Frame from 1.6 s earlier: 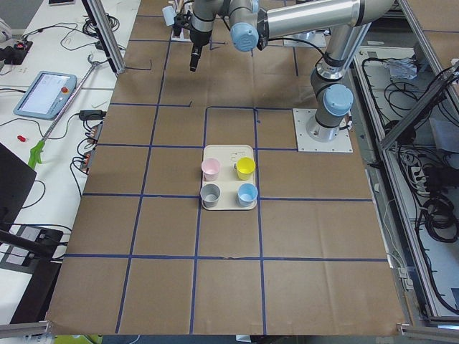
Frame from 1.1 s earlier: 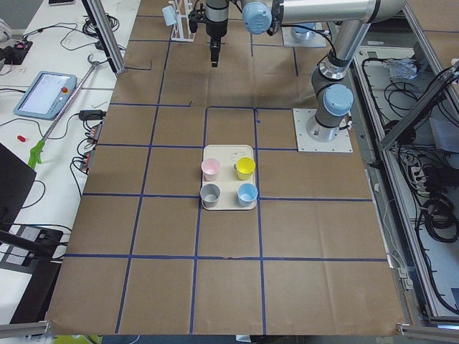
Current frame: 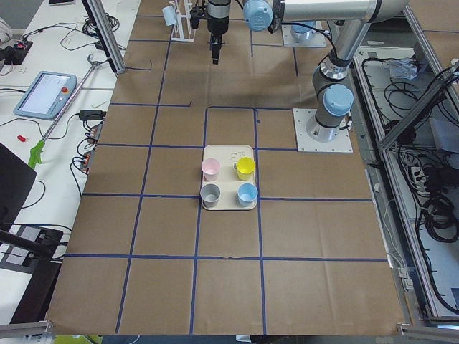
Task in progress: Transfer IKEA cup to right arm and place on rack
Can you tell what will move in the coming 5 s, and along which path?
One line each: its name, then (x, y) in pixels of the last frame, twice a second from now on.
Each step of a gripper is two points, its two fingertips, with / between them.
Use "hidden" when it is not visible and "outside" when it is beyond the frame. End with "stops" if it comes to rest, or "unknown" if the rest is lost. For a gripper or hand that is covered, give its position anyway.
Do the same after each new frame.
robot's right gripper: outside outside outside outside outside outside (213, 0)/outside outside outside outside outside

